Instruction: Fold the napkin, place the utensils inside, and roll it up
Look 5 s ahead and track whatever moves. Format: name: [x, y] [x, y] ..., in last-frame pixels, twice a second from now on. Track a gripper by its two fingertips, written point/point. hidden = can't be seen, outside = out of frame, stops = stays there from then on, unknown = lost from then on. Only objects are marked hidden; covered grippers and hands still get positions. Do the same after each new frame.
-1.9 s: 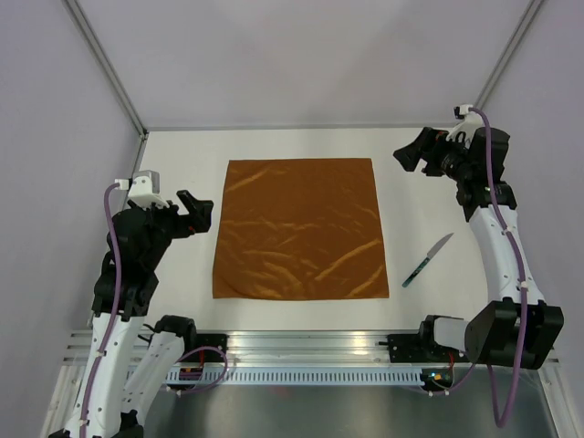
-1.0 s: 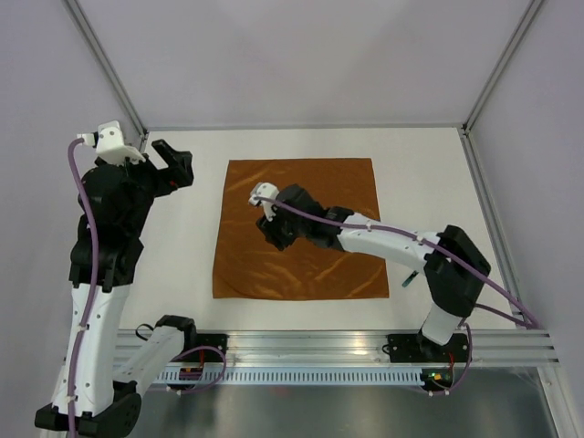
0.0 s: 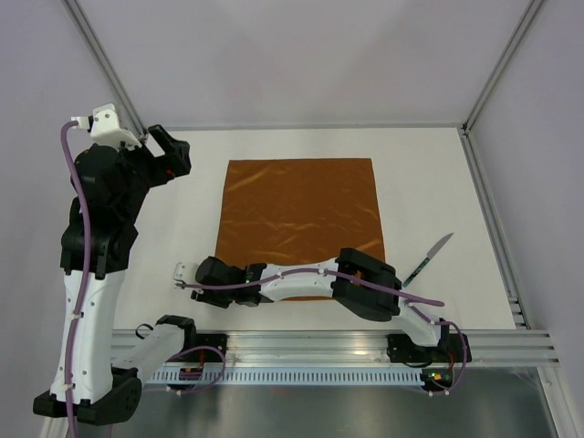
robot's right gripper: [212, 296]/[214, 286] [212, 297]/[215, 287] [212, 293]/[213, 291] [206, 287]/[206, 287] [209, 291]/[213, 278] [212, 294]/[216, 281] [212, 298]/[216, 284] [212, 294]/[213, 289] [214, 288]/[214, 287] [221, 278]/[221, 278] [226, 257]/[226, 257]

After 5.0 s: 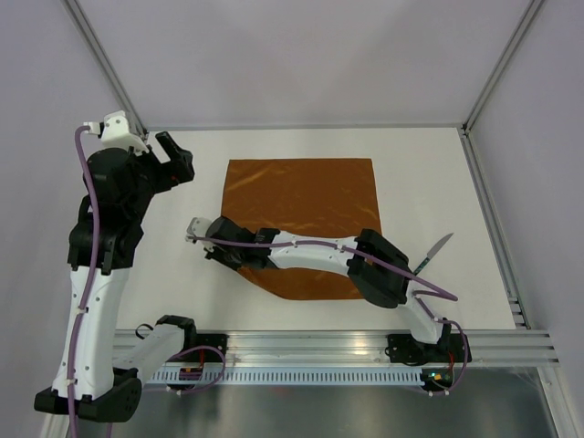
brown cloth napkin: [304, 227] [307, 225] [314, 219] [323, 212] [329, 207] [331, 205] stops
robot's left gripper: [154, 163]/[188, 153] [156, 165]/[191, 155] [167, 170]/[199, 161] [175, 171]/[206, 162] [176, 170]/[207, 161] [177, 169]/[208, 160] [179, 170]/[210, 161] [181, 168]/[211, 159] [182, 169]/[212, 161] [184, 173]/[214, 164] [210, 182]/[236, 176]
robot's right gripper: [226, 254]/[226, 254] [245, 230]/[245, 230] [281, 205]/[281, 205] [315, 178]/[315, 178] [338, 163]/[338, 163] [353, 155]/[353, 155] [360, 153]/[360, 153] [365, 155]/[365, 155] [372, 154]/[372, 154] [365, 154]/[379, 149] [409, 173]/[428, 171]

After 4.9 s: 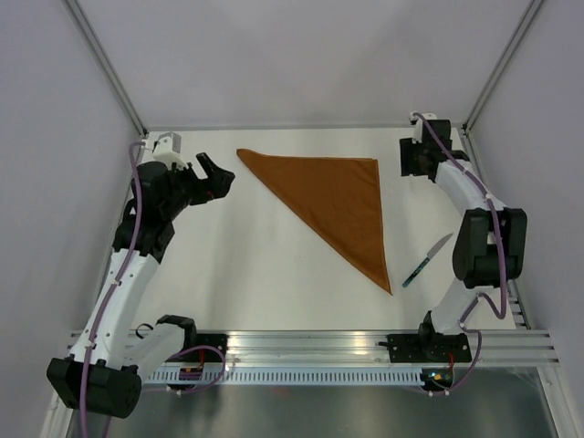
green-handled knife: [428, 260] [428, 260] [428, 260] [428, 260] [431, 262] [437, 265] [444, 238] hidden hidden [312, 211] [312, 212]
robot's left gripper: [206, 180]/[232, 175] [305, 211]/[329, 221] [402, 251]/[422, 273] [419, 263]/[435, 285] [427, 269]/[430, 273] [429, 270]/[429, 270] [438, 246]/[438, 246] [375, 211]/[375, 211] [319, 209]/[319, 209] [310, 217]/[310, 217] [311, 218]/[313, 216]
robot's right gripper: [405, 169]/[424, 167] [475, 204]/[494, 210] [497, 214]/[514, 222] [498, 205]/[515, 213] [498, 204]/[514, 212] [496, 205]/[512, 213] [496, 206]/[511, 213] [485, 199]/[500, 204] [447, 188]/[462, 189] [439, 186]/[454, 186] [437, 192]/[451, 192]

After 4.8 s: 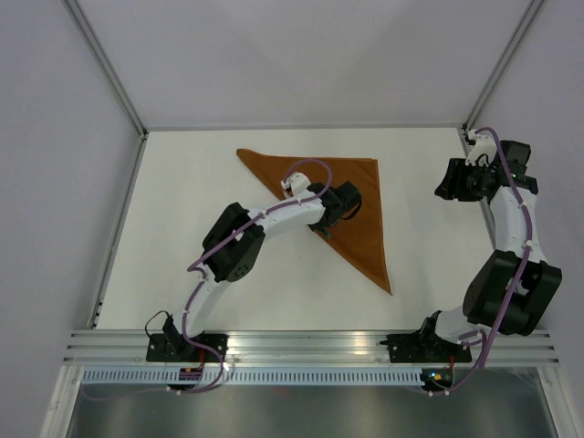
robot's left gripper: [310, 218]/[310, 218] [309, 218]/[317, 212] [277, 185]/[290, 174] [210, 176]/[233, 169] [197, 204]/[221, 200] [196, 206]/[221, 203] [197, 208]/[222, 205] [198, 209]/[222, 206] [199, 210]/[224, 207] stops
robot's right gripper: [437, 191]/[451, 191] [436, 193]/[450, 194] [381, 197]/[392, 193] [321, 211]/[328, 206] [313, 213]/[321, 208] [313, 218]/[320, 213] [314, 217]/[318, 214] [313, 212]/[314, 211] [310, 211]/[311, 210] stops

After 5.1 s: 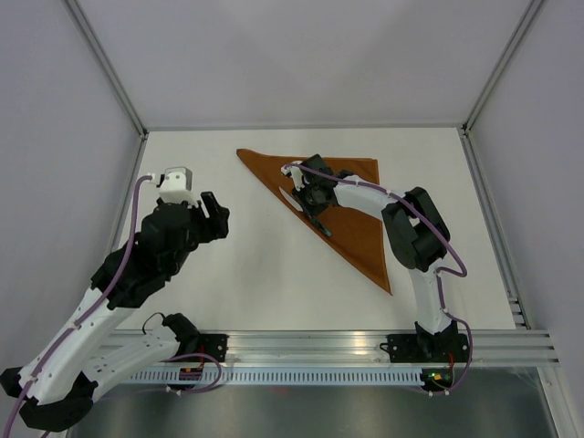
brown cloth napkin: [334, 203] [334, 203] [334, 203] [334, 203] [334, 203] [334, 203] [334, 203] [333, 201] [329, 195] [325, 192] [321, 188]
robot's left gripper: [203, 212]/[228, 210] [225, 207]/[248, 207] [328, 241]/[346, 256] [371, 275]/[384, 298] [379, 284]/[387, 306] [383, 280]/[389, 300] [388, 287]/[390, 293] [388, 279]/[388, 279] [362, 223]/[362, 223] [320, 204]/[320, 204] [300, 196]/[300, 196]
robot's right gripper: [307, 214]/[310, 211] [308, 207]/[312, 203] [399, 161]/[411, 159] [405, 179]/[417, 178] [404, 183]/[416, 182] stops

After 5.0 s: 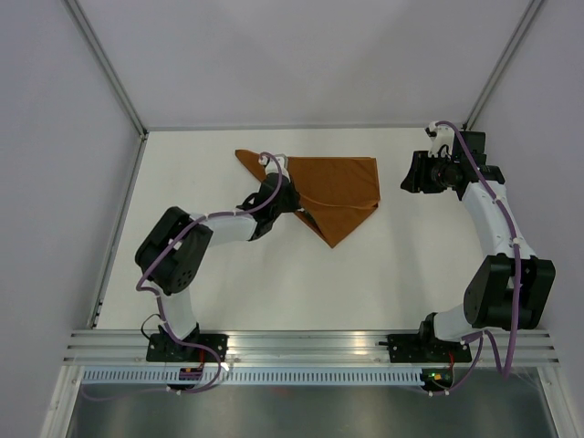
robot's left gripper: [299, 195]/[299, 195] [288, 189]/[288, 189] [285, 191]/[285, 191] [282, 191]/[282, 191] [274, 192]/[286, 188] [229, 163]/[241, 155] [232, 161]/[243, 152] [238, 160]/[246, 152] [241, 158]/[243, 156] [252, 158]/[252, 158] [263, 145]/[263, 145]

